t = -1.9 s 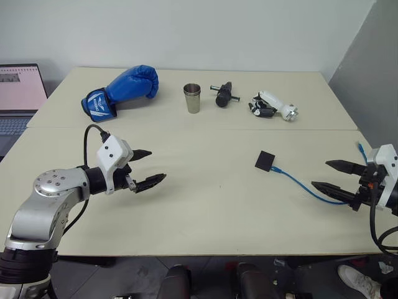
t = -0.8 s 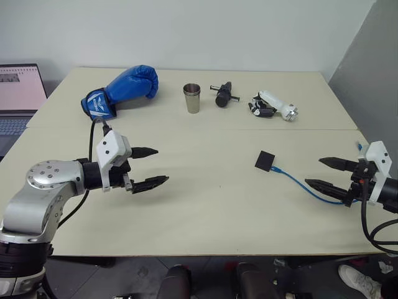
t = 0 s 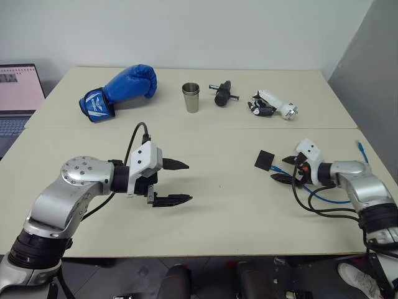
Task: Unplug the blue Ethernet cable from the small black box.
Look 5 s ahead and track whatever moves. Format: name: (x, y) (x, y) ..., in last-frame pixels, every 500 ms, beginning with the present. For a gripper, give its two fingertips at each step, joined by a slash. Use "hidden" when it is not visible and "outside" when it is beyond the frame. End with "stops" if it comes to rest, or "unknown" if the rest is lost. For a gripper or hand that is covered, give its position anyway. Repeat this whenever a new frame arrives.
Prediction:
small black box: (265, 161) (265, 159) (251, 152) (216, 147) (199, 145) (196, 144) (195, 145) (197, 149) (200, 160) (197, 159) (194, 156)
blue Ethernet cable: (328, 181) (328, 180) (319, 173) (293, 165) (281, 161) (278, 160) (277, 161) (277, 162) (277, 170) (275, 170) (273, 169)
left gripper: (189, 167)/(193, 197) (188, 169)/(192, 199) (183, 171)/(190, 192) (194, 159)/(201, 171) (198, 150)/(202, 152) (199, 150)/(202, 152) (199, 152)/(202, 154) (200, 155)/(202, 158) (199, 164)/(200, 170) (196, 164)/(197, 170) (194, 161)/(195, 168)
right gripper: (282, 160)/(271, 176) (276, 163)/(272, 169) (262, 156)/(261, 161) (228, 149)/(229, 154) (213, 145)/(213, 151) (210, 144)/(211, 150) (209, 145)/(210, 151) (211, 146)/(212, 166) (221, 148)/(215, 176) (216, 155)/(209, 175) (213, 155)/(207, 174)

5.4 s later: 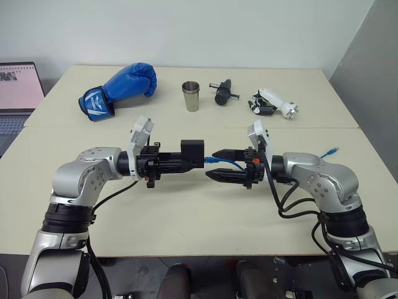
right gripper: (211, 155)/(205, 173) (210, 153)/(203, 171) (209, 151)/(202, 168) (208, 148)/(200, 164) (209, 149)/(201, 165) (210, 153)/(204, 168) (212, 150)/(205, 164) (213, 146)/(206, 160) (220, 144)/(213, 157) (223, 145)/(216, 158) (223, 148)/(216, 162)

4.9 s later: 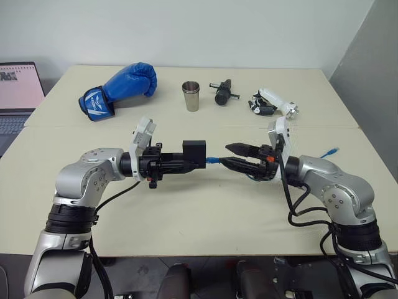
small black box: (194, 154) (195, 154) (195, 154) (195, 156) (194, 158) (188, 159) (188, 151) (172, 139) (152, 138) (151, 144) (150, 149)
blue Ethernet cable: (272, 168) (273, 168) (272, 169) (271, 171) (273, 173) (278, 171) (284, 163) stops
left gripper: (195, 160)/(196, 166) (196, 159)/(197, 166) (196, 160)/(196, 166) (196, 161)/(196, 167) (195, 164)/(195, 170) (189, 164)/(190, 170) (190, 156)/(191, 161) (173, 143)/(176, 147) (150, 140)/(158, 144) (145, 144)/(160, 150) (139, 149)/(162, 157)
right gripper: (225, 146)/(218, 159) (214, 153)/(209, 167) (211, 156)/(207, 165) (210, 159)/(207, 164) (217, 160)/(215, 165) (241, 152)/(240, 155) (258, 137)/(251, 146) (245, 139)/(233, 160) (229, 150)/(221, 175) (230, 151)/(222, 177) (231, 153)/(223, 178)

